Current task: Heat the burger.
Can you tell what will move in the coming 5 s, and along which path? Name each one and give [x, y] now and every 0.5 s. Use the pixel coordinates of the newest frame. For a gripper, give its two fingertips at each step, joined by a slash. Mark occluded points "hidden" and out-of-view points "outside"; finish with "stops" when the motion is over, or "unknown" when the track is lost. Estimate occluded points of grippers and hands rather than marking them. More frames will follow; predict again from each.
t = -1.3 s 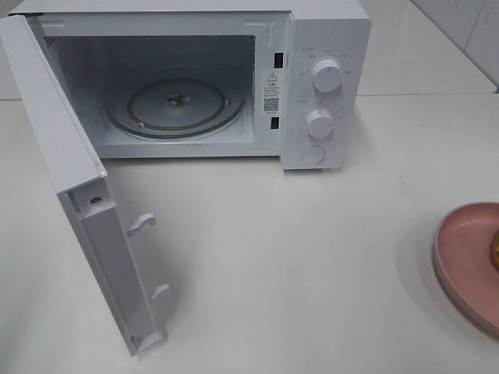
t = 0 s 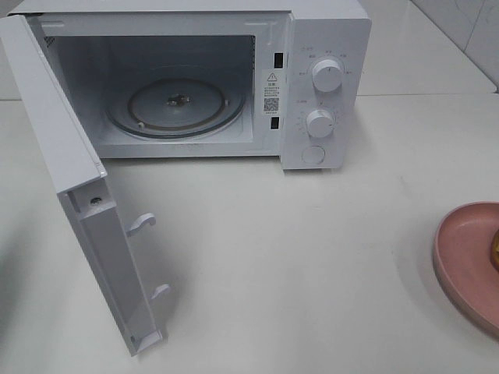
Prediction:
white microwave door: [80, 181] [80, 181] [80, 181] [122, 152] [144, 119] [152, 97] [152, 97] stops
black robot gripper: outside outside [10, 133]/[13, 180] [83, 137]/[85, 182] [129, 110]/[140, 151] [175, 86]/[193, 122] [200, 74]/[222, 104] [244, 71]/[262, 107] [248, 95]/[264, 119] [251, 129]/[264, 140] [225, 162]/[231, 181]

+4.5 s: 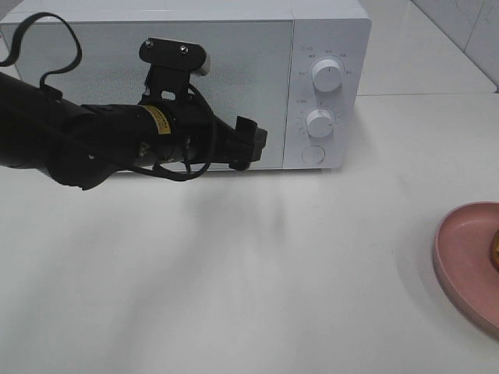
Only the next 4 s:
black robot gripper: [251, 129]/[264, 140] [225, 162]/[231, 181] [155, 189]/[158, 218] [53, 165]/[62, 196] outside outside outside outside outside

